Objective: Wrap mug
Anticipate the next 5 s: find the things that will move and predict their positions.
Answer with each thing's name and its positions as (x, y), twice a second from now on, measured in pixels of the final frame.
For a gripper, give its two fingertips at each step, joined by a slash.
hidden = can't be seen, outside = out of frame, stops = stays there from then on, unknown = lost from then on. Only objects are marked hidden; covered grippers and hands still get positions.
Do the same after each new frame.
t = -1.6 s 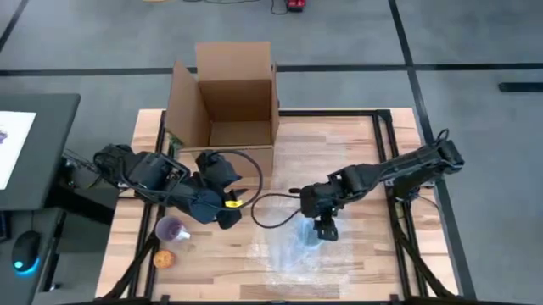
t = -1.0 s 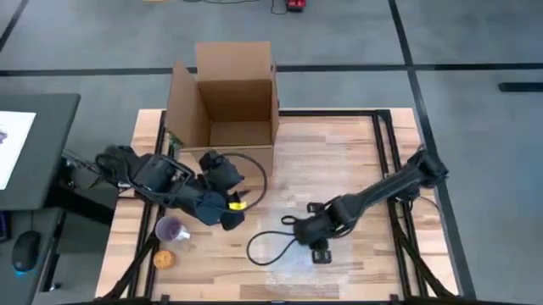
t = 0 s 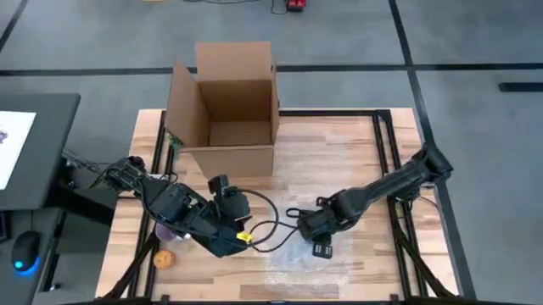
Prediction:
blue mug: (309, 233) (310, 233) (311, 232) (313, 232) (314, 232) (316, 232) (318, 234) (320, 236) (319, 237) (316, 236) (314, 235)
bubble wrap sheet: (301, 236) (303, 237) (305, 238) (307, 239) (307, 239) (308, 240) (308, 242) (309, 245) (307, 244) (306, 241) (303, 238)
left gripper: (252, 218)/(249, 219) (252, 216)/(250, 217) (253, 215)/(250, 216) (254, 212)/(251, 213) (255, 209)/(252, 210) (266, 214)/(260, 214) (292, 225)/(279, 223) (317, 236)/(298, 232) (322, 247)/(303, 242) (314, 246)/(309, 244) (311, 238)/(307, 236)
right gripper: (315, 239)/(319, 239) (307, 249)/(312, 250) (300, 258)/(305, 261) (295, 265)/(301, 268) (301, 265)/(305, 267) (312, 265)/(316, 268) (319, 272)/(323, 274) (327, 278)/(331, 280) (327, 278)/(331, 280) (327, 269)/(331, 270) (331, 256)/(334, 255)

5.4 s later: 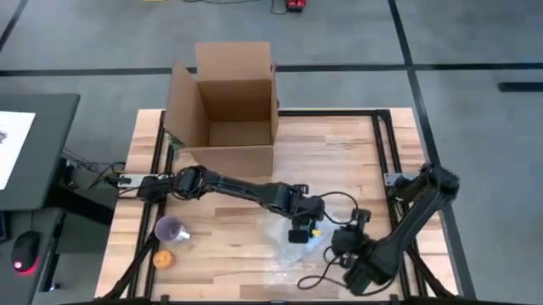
blue mug: (311, 234) (311, 234) (311, 233) (311, 232) (311, 233) (311, 232) (311, 227) (311, 225) stops
left gripper: (309, 231)/(305, 230) (309, 230)/(305, 229) (308, 227)/(305, 226) (309, 225)/(305, 225) (311, 229)/(307, 228) (313, 229)/(310, 228) (313, 217)/(309, 216) (310, 213)/(306, 212) (301, 212)/(295, 211) (286, 218)/(281, 216) (278, 225)/(275, 222)
right gripper: (334, 247)/(337, 243) (335, 239)/(337, 236) (338, 241)/(342, 235) (336, 238)/(340, 230) (332, 230)/(334, 224) (335, 227)/(338, 221) (320, 222)/(323, 216) (322, 221)/(325, 215) (323, 220)/(326, 213) (318, 219)/(321, 212) (313, 222)/(317, 219)

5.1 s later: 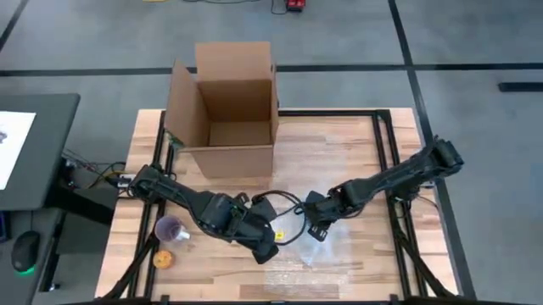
blue mug: (314, 222) (315, 222) (316, 222) (316, 222) (314, 223) (313, 222) (292, 186) (266, 140) (240, 95) (235, 107) (273, 132)
bubble wrap sheet: (310, 230) (312, 230) (314, 230) (315, 230) (309, 232) (308, 231) (291, 194) (269, 148) (247, 102) (240, 110) (278, 134)
bubble wrap sheet: (311, 202) (311, 202) (313, 202) (313, 202) (309, 202) (312, 202) (313, 202) (314, 202) (314, 202) (314, 202) (327, 209)
open cardboard box: (232, 115) (232, 115) (232, 115) (232, 115) (232, 115) (232, 115) (232, 115) (232, 115) (232, 115) (235, 115) (264, 120)
left gripper: (277, 226)/(273, 223) (266, 223)/(263, 221) (256, 221)/(254, 220) (253, 226)/(250, 226) (241, 227)/(238, 221) (237, 209)/(233, 202) (225, 175)/(220, 166) (211, 136)/(205, 125) (196, 98)/(189, 85) (209, 110)/(199, 94) (199, 109)/(188, 98)
right gripper: (311, 223)/(316, 220) (313, 221)/(319, 222) (314, 219)/(322, 222) (311, 216)/(328, 223) (309, 218)/(323, 223) (310, 219)/(320, 222) (295, 183)/(302, 183) (276, 138)/(281, 134) (257, 93)/(259, 86) (244, 104)/(245, 97) (275, 130)/(277, 123)

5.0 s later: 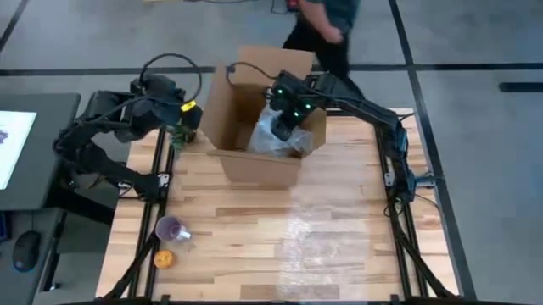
blue mug: (273, 132) (266, 145) (249, 155) (280, 172) (276, 153) (245, 114) (255, 146) (271, 167) (283, 175) stops
bubble wrap sheet: (278, 134) (272, 150) (257, 158) (287, 175) (283, 158) (255, 121) (263, 151) (276, 171) (286, 176) (287, 175) (285, 171)
bubble wrap sheet: (327, 209) (337, 216) (342, 220) stops
open cardboard box: (264, 120) (271, 141) (271, 152) (273, 155) (277, 155) (275, 156) (274, 156) (273, 155) stops
left gripper: (199, 109)/(188, 98) (212, 116)/(204, 105) (221, 123)/(214, 111) (222, 138)/(214, 121) (227, 125)/(220, 114) (247, 130)/(241, 117) (239, 145)/(234, 133) (233, 153)/(227, 141) (232, 159)/(228, 153) (234, 166)/(230, 163) (234, 171)/(231, 168)
right gripper: (275, 130)/(277, 123) (269, 141)/(272, 135) (255, 150)/(257, 144) (279, 168)/(284, 164) (282, 148)/(284, 141) (255, 120)/(256, 112) (261, 146)/(263, 138) (269, 167)/(273, 160) (277, 177)/(282, 172) (276, 177)/(285, 176) (270, 174)/(286, 178)

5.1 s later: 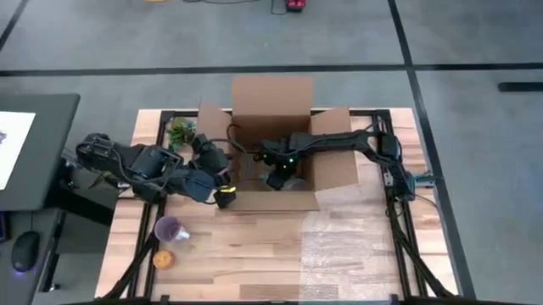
left gripper: (234, 172)/(232, 169) (235, 170)/(234, 163) (236, 168)/(235, 157) (237, 167)/(235, 155) (237, 164)/(235, 150) (229, 152)/(228, 136) (208, 134)/(209, 119) (202, 129)/(201, 116) (211, 140)/(210, 128) (205, 136)/(207, 129) (211, 139)/(210, 135)
right gripper: (269, 173)/(286, 178) (273, 163)/(287, 168) (277, 153)/(289, 158) (277, 159)/(286, 162) (279, 151)/(284, 152) (292, 131)/(295, 126) (318, 131)/(321, 112) (328, 134)/(330, 105) (320, 138)/(321, 108) stops

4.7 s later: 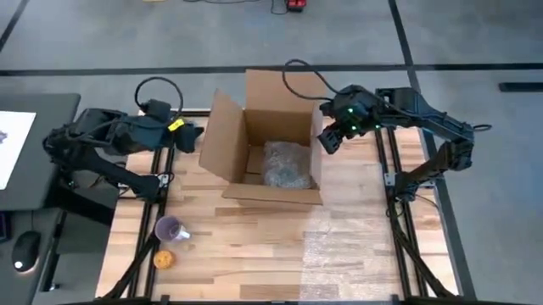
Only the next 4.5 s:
blue mug: (284, 172) (283, 172) (264, 152) (245, 131) (246, 140) (242, 136) (239, 128) stops
bubble wrap sheet: (288, 165) (286, 165) (266, 143) (247, 121) (248, 130) (244, 126) stops
open cardboard box: (275, 144) (274, 144) (256, 125) (237, 106) (236, 114) (231, 110) (228, 104) (227, 107) stops
left gripper: (203, 132)/(204, 128) (217, 144)/(215, 140) (206, 134)/(203, 130) (194, 123)/(192, 120) (194, 124)/(193, 121) (193, 121)/(192, 118) (192, 118)/(190, 115) (188, 117)/(184, 109) (183, 124)/(177, 110) (182, 161)/(179, 147)
right gripper: (317, 137)/(320, 107) (315, 136)/(320, 106) (314, 138)/(320, 116) (313, 139)/(321, 126) (312, 139)/(321, 128) (312, 141)/(320, 130) (312, 145)/(320, 134) (315, 154)/(322, 142) (320, 168)/(326, 154) (327, 188)/(333, 172)

